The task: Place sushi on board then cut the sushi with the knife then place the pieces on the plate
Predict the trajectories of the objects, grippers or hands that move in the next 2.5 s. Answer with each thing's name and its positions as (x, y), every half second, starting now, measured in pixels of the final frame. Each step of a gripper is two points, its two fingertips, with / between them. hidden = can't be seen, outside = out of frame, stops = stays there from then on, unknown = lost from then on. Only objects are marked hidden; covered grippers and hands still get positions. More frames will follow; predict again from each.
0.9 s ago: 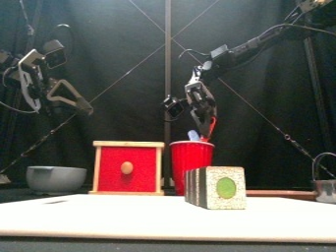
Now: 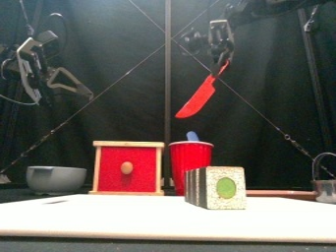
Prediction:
red plastic knife: (201, 96) (202, 99) (203, 102) (200, 109) (193, 109) (189, 112)
left gripper: (92, 95)/(90, 99) (98, 78)/(98, 86) (103, 61)/(105, 72) (117, 64)/(123, 88) (141, 93)/(140, 114) (159, 106)/(145, 123)
right gripper: (214, 76)/(219, 73) (222, 84)/(225, 80) (230, 91)/(232, 87) (233, 99)/(236, 94) (230, 99)/(233, 94) (229, 100)/(232, 95)

